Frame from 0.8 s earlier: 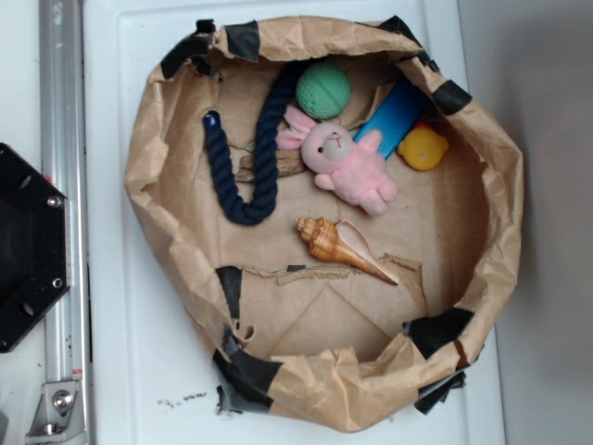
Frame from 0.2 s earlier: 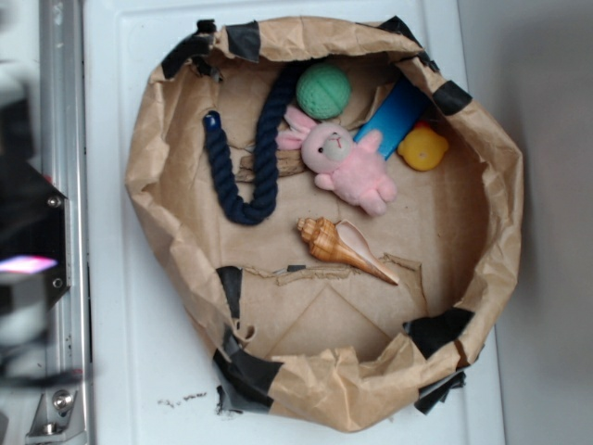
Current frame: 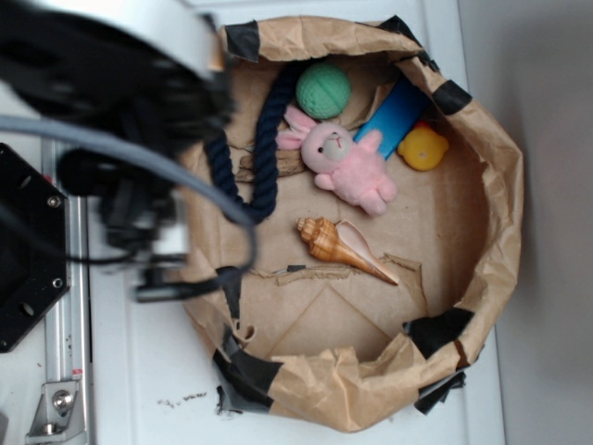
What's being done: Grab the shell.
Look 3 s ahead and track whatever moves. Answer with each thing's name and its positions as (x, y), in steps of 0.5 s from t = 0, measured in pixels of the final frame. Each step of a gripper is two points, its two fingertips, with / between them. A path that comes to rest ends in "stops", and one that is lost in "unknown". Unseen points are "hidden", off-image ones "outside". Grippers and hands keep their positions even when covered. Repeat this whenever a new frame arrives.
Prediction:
orange-brown spiral seashell: (341, 247) (341, 247) (341, 247) (342, 248) (354, 232) (369, 211) (378, 198)
black robot gripper: (183, 107)/(162, 204) (259, 141)/(239, 234) (312, 177)/(294, 255) (334, 213)/(318, 264) (350, 203)/(333, 248) (364, 182)/(347, 228) (372, 170)/(355, 215)

